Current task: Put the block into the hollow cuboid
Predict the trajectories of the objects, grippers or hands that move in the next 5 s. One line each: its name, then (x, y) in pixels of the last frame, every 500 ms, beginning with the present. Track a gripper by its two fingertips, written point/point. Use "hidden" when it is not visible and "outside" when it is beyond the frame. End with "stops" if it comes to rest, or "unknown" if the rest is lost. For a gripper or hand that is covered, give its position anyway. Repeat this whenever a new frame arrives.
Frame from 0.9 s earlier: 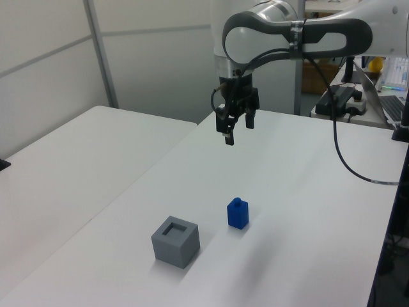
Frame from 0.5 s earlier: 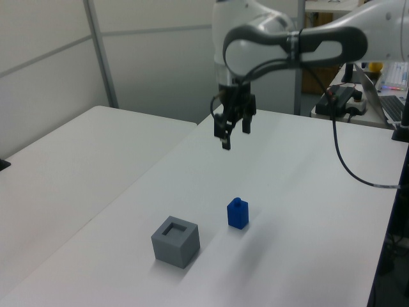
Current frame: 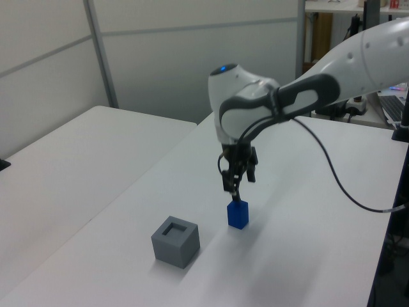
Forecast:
blue block: (238, 214) (238, 214) (232, 210) (209, 193) (186, 202) (176, 211) (175, 217) (175, 221) stops
gripper: (252, 184)/(237, 201) (248, 203)/(235, 220) (243, 205)/(235, 215) (222, 174)/(214, 183) (186, 196)/(178, 208) (182, 203)/(173, 215) (181, 210)/(170, 221) (180, 214)/(169, 225) (184, 216)/(173, 228) (185, 210)/(169, 228) (208, 171)/(187, 190)

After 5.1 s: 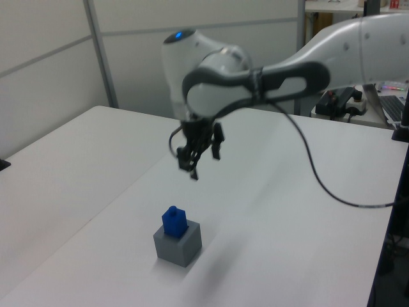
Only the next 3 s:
gripper: (215, 161)/(194, 180) (246, 127)/(225, 143) (259, 118)/(239, 133) stops

